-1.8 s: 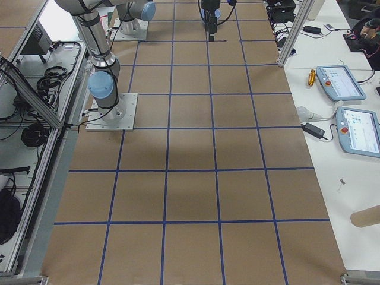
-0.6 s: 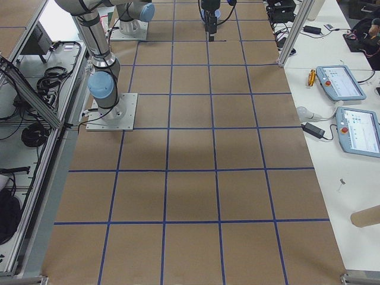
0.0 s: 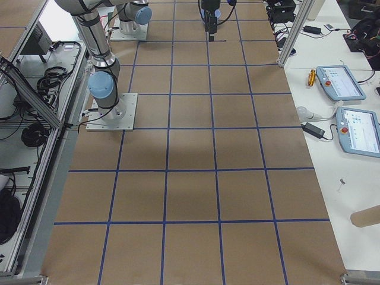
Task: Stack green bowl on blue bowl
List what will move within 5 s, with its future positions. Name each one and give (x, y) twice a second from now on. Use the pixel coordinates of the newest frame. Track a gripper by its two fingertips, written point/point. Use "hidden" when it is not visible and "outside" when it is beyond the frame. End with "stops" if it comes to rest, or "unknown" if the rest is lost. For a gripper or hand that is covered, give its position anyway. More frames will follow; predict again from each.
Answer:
green bowl: hidden hidden hidden (219, 1) (217, 4) (215, 9) (214, 13) stops
robot's left gripper: outside outside outside (205, 4)/(205, 4) (203, 8)/(202, 8) (201, 11)/(200, 11) (203, 10)/(199, 12) (209, 2)/(199, 7) outside/(202, 1) outside outside

